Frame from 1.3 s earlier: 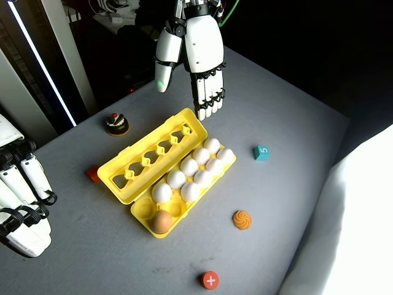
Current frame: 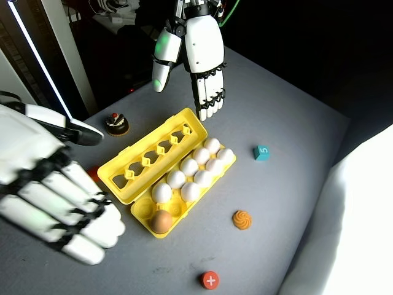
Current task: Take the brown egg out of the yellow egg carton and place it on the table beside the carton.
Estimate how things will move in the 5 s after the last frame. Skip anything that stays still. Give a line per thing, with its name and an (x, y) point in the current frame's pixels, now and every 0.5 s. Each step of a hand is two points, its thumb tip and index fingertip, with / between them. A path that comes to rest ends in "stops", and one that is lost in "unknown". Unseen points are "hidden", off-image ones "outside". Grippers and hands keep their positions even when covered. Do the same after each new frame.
left robot hand: (101, 137)/(118, 215) (133, 182)/(154, 241) (142, 197)/(172, 217) (146, 206)/(175, 221) (150, 214)/(176, 225) (150, 215)/(173, 225) (150, 217)/(171, 227) (152, 212)/(174, 222) (122, 240)/(145, 251) (108, 260)/(130, 270) (119, 255)/(142, 266)

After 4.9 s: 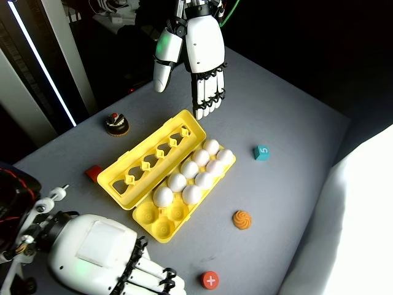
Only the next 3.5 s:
left robot hand: (117, 258)/(139, 269) (130, 245)/(153, 257) (129, 246)/(154, 258) (127, 246)/(154, 259) (122, 241)/(151, 257) (99, 225)/(133, 246) (53, 205)/(86, 224) (3, 184)/(34, 200)

